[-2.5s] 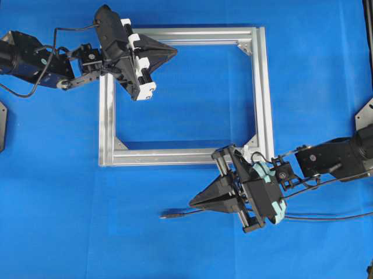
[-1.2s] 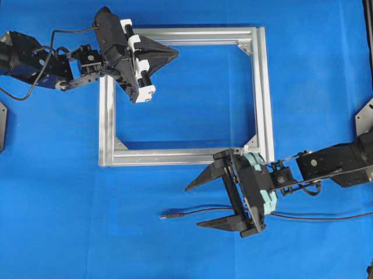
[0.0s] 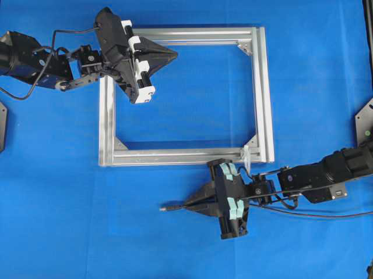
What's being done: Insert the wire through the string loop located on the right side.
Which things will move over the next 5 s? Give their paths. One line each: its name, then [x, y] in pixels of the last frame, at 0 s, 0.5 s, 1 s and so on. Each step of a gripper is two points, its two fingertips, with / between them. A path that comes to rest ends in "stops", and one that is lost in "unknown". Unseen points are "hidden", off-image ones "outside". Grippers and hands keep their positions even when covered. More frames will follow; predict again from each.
black wire with plug: [265, 208] [265, 211] [264, 210] [264, 209] [264, 209] [264, 209] [266, 208] [273, 205] [299, 188] [317, 174] [319, 166]
robot's right gripper: [184, 212]/[183, 209] [185, 214]/[185, 213] [185, 215]/[184, 214] [185, 214]/[185, 213] [185, 214]/[184, 213] [185, 214]/[184, 213] [185, 214]/[184, 213] [189, 212]/[189, 211] [248, 195]/[247, 194] [293, 179]/[292, 178] [287, 165]/[287, 164]

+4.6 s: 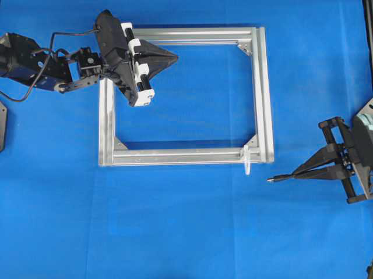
black wire with plug: [320, 171] [318, 165] [317, 158] [316, 155] [316, 155] [315, 155] [309, 158] [301, 163] stops
robot's left gripper: [173, 59]/[174, 61] [173, 59]/[174, 61] [173, 59]/[174, 62] [173, 59]/[174, 62] [174, 59]/[174, 62] [173, 59]/[174, 61] [174, 59]/[175, 61] [174, 59]/[175, 61] [175, 63]/[176, 65] [177, 147]/[177, 149] [185, 158]/[185, 161]
robot's right gripper: [294, 178]/[294, 177] [285, 158]/[284, 157] [284, 156]/[284, 155] [284, 156]/[284, 155] [284, 156]/[284, 155] [284, 156]/[284, 155] [271, 157]/[271, 156] [248, 161]/[248, 160] stops

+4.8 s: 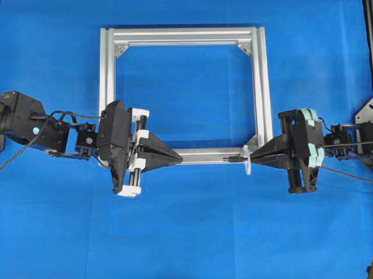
robot's left gripper: [176, 159]/[176, 162] [212, 156]/[212, 159] [234, 157]/[234, 160] [235, 142]/[234, 175] [232, 139]/[232, 176] [231, 140]/[231, 175] [231, 140]/[232, 175] [231, 140]/[231, 175] [230, 140]/[231, 176] [232, 157]/[232, 163] [232, 157]/[233, 163]

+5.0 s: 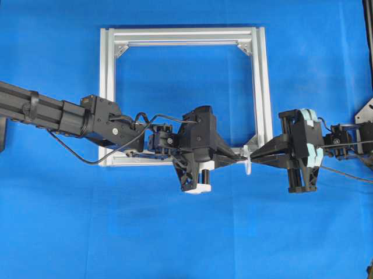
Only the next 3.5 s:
black wire with plug: [298, 162] [298, 158] [277, 163] [253, 166] [238, 164] [234, 161] [240, 159] [240, 159]
robot's left gripper: [233, 157]/[233, 163] [233, 157]/[233, 162] [208, 153]/[208, 159] [135, 146]/[134, 152] [89, 140]/[88, 145] [86, 136]/[84, 151] [86, 126]/[83, 161] [88, 124]/[82, 161]
robot's right gripper: [248, 162]/[248, 161] [251, 182]/[249, 144] [252, 182]/[249, 144] [252, 183]/[249, 145] [252, 184]/[249, 146] [252, 184]/[249, 146] [253, 184]/[249, 146] [260, 182]/[253, 140]

